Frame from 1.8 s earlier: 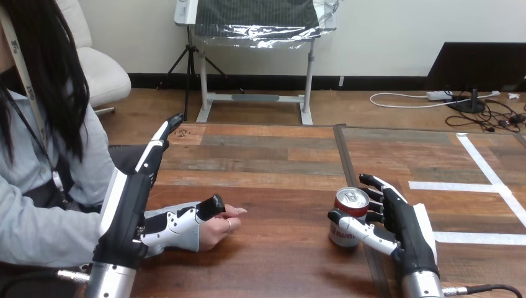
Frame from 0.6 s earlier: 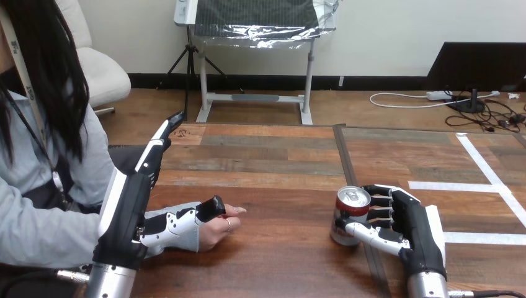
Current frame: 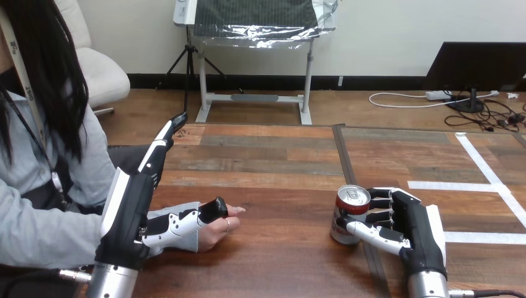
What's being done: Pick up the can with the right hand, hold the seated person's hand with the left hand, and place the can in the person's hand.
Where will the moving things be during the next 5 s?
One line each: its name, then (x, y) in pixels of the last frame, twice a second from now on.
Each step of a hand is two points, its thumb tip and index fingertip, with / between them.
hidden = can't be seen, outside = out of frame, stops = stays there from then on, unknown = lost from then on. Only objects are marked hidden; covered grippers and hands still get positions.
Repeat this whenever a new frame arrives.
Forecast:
red and white drink can: (350, 215) (350, 215) (351, 215) (352, 215) (352, 215) (352, 212) (351, 208) (350, 206) (348, 206) stops
left robot hand: (223, 204)/(184, 115) (223, 204)/(185, 115) (223, 204)/(185, 116) (224, 205)/(185, 118) (227, 208)/(187, 124) (216, 226)/(181, 141) (200, 233)/(171, 151) (191, 231)/(164, 153) (195, 231)/(174, 154) (193, 236)/(182, 160) (186, 239)/(182, 169)
right robot hand: (338, 221)/(364, 192) (339, 221)/(364, 192) (339, 220)/(366, 192) (340, 220)/(367, 192) (340, 219)/(367, 192) (340, 217)/(366, 188) (339, 214)/(365, 184) (337, 213)/(363, 182) (335, 213)/(361, 181) stops

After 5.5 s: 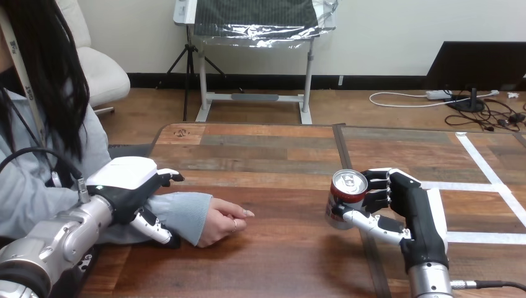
red and white drink can: (346, 200) (350, 198) (351, 196) (351, 195) (351, 195) (351, 195) (350, 195) (349, 195) (345, 197) (340, 198) (331, 200)
left robot hand: (178, 242)/(182, 179) (174, 240)/(180, 183) (169, 238)/(179, 188) (167, 237)/(178, 190) (166, 236)/(176, 190) (166, 236)/(174, 190) (166, 235)/(172, 189) (168, 235)/(172, 189) (173, 232)/(176, 189) (183, 236)/(186, 189) (189, 239)/(196, 190)
right robot hand: (334, 208)/(359, 175) (338, 208)/(363, 173) (339, 206)/(363, 171) (339, 206)/(363, 170) (339, 206)/(363, 170) (339, 206)/(363, 170) (339, 206)/(362, 170) (337, 206)/(361, 170) (334, 208)/(356, 171) (328, 211)/(350, 172) (320, 212)/(342, 174)

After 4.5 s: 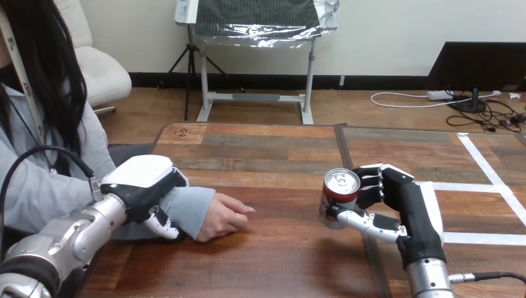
red and white drink can: (339, 198) (330, 200) (320, 202) (311, 203) (303, 203) (299, 201) (290, 199) (284, 199) (279, 197) (276, 192) (276, 189)
left robot hand: (183, 236)/(187, 189) (190, 240)/(196, 190) (198, 242)/(205, 190) (204, 244)/(212, 192) (208, 247)/(217, 193) (209, 249)/(218, 193) (213, 249)/(221, 193) (215, 248)/(223, 192) (217, 247)/(224, 189) (218, 244)/(225, 185) (219, 243)/(227, 183)
right robot hand: (328, 211)/(350, 172) (320, 212)/(342, 174) (311, 214)/(331, 175) (302, 215)/(322, 175) (295, 216)/(314, 175) (291, 214)/(309, 173) (282, 212)/(299, 171) (275, 212)/(292, 170) (271, 210)/(287, 168) (270, 205)/(286, 164) (270, 203)/(285, 161)
person's hand: (255, 210)/(246, 221) (258, 208)/(252, 221) (265, 196)/(280, 228) (270, 191)/(292, 247) (274, 193)/(298, 249) (275, 193)/(302, 248) (275, 191)/(304, 242) (274, 193)/(299, 232) (272, 192)/(296, 226) (269, 188)/(294, 220) (269, 185)/(293, 217)

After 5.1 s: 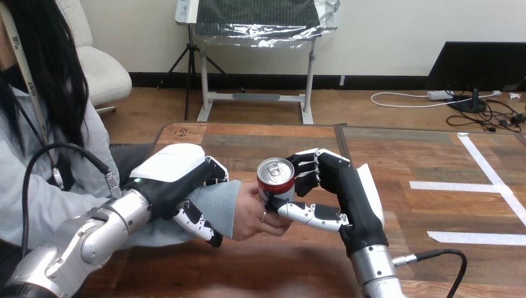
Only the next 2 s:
left robot hand: (219, 243)/(227, 183) (220, 242)/(228, 182) (221, 242)/(229, 181) (224, 239)/(235, 176) (232, 237)/(238, 159)
right robot hand: (270, 203)/(285, 161) (270, 203)/(286, 160) (270, 201)/(287, 157) (263, 208)/(284, 148) (260, 207)/(295, 133)
person's hand: (269, 184)/(293, 216) (270, 184)/(293, 216) (270, 182)/(293, 214) (270, 175)/(289, 205) (268, 172)/(287, 202)

